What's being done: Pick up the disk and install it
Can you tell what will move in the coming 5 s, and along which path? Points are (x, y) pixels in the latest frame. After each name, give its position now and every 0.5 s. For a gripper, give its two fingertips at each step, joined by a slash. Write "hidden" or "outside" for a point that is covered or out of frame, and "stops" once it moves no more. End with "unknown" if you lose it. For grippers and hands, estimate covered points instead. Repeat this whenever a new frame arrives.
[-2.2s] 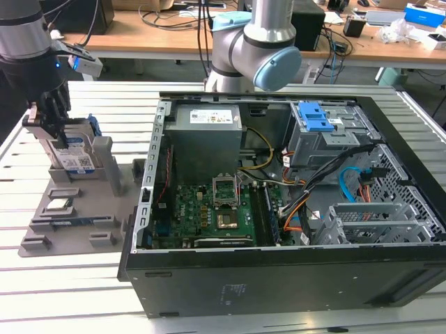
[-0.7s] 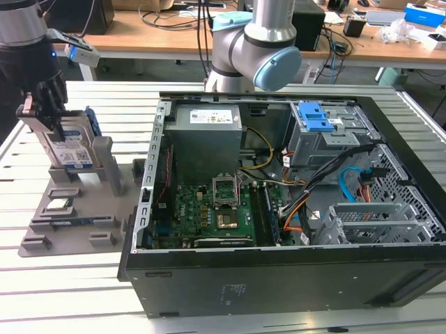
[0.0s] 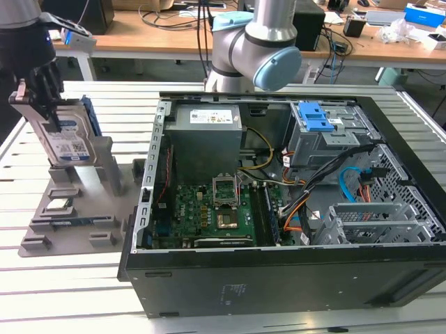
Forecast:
hard disk in blue caddy: (66, 132) (62, 123) (60, 118) (59, 115) (56, 110) (54, 104) (53, 99) (50, 93) (48, 87) (45, 80) (42, 72)
gripper: (60, 121)/(55, 131) (55, 110)/(50, 119) (53, 105)/(48, 114) (52, 101)/(46, 111) (50, 97)/(45, 106) (48, 91)/(42, 100) (46, 86)/(40, 95) (43, 80)/(37, 89) (41, 74)/(34, 83) (38, 67)/(32, 76) (35, 60)/(28, 68)

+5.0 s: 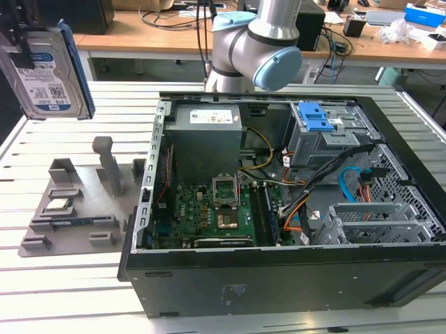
hard disk in blue caddy: (42, 72) (40, 66) (37, 60) (34, 52) (31, 45) (29, 39) (27, 35) (27, 32) (29, 32) (39, 32) (54, 33)
gripper: (35, 60)/(28, 68) (32, 52)/(25, 60) (30, 47)/(23, 55) (27, 40)/(20, 48) (24, 31)/(16, 39) (21, 24)/(13, 31) (19, 19)/(10, 26) (18, 16)/(9, 24) (20, 16)/(12, 24) (32, 17)/(24, 24) (46, 17)/(39, 24)

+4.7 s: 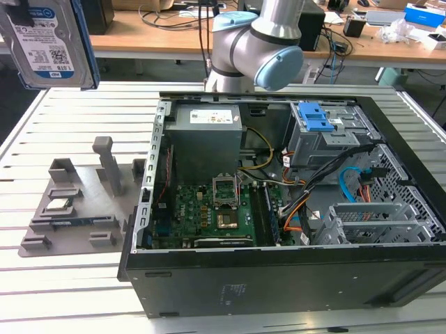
hard disk in blue caddy: (43, 33) (58, 33) (65, 33) (76, 34) (88, 34) (100, 35) (110, 35) (119, 35) (128, 35) (138, 35) (149, 35)
gripper: (36, 17)/(28, 24) (49, 17)/(42, 24) (58, 17)/(52, 24) (68, 17)/(62, 24) (78, 17)/(72, 25) (90, 18)/(85, 25) (102, 18)/(98, 25) (109, 18)/(106, 25) (119, 18)/(115, 25) (131, 18)/(128, 26) (141, 19)/(139, 26)

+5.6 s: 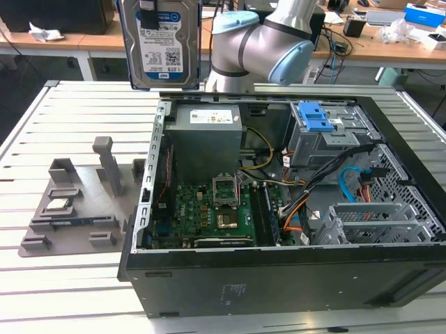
hard disk in blue caddy: (162, 35) (176, 36) (188, 36) (199, 36) (212, 37) (225, 37) (239, 38) (249, 39) (256, 40) (262, 41) (268, 42)
gripper: (155, 19)/(154, 26) (168, 19)/(167, 26) (181, 20)/(181, 27) (192, 20)/(192, 27) (207, 20)/(208, 27) (222, 21)/(223, 28) (234, 21)/(236, 28) (248, 21)/(251, 28) (258, 22)/(261, 28) (260, 22)/(263, 29) (262, 25)/(265, 33)

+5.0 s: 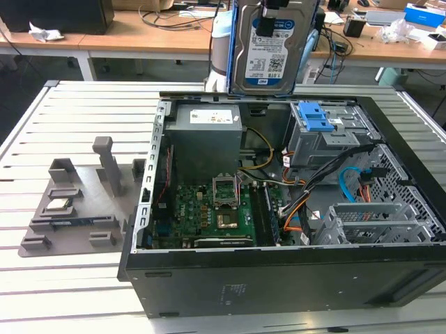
hard disk in blue caddy: (268, 42) (272, 49) (275, 55) (278, 62) (282, 68) (285, 75) (288, 81) (290, 88) (293, 94) (298, 103) (302, 112)
gripper: (262, 25)/(265, 33) (264, 30)/(267, 38) (267, 38)/(271, 46) (270, 44)/(274, 53) (272, 49)/(276, 58) (274, 54)/(279, 64) (276, 60)/(282, 71) (279, 67)/(285, 79) (282, 75)/(288, 87) (285, 81)/(292, 95) (289, 91)/(296, 105)

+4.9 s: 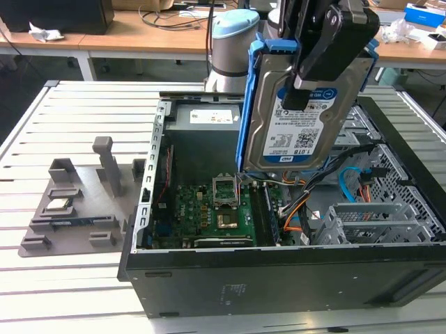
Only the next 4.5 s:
hard disk in blue caddy: (301, 110) (306, 120) (308, 124) (310, 128) (311, 132) (313, 136) (316, 141) (318, 143) (320, 142) (332, 143)
gripper: (289, 90)/(296, 104) (292, 97)/(299, 113) (293, 101)/(301, 117) (295, 105)/(302, 121) (296, 108)/(304, 125) (297, 112)/(305, 129) (299, 117)/(308, 135) (301, 120)/(310, 138) (303, 118)/(312, 136) (314, 118)/(324, 137)

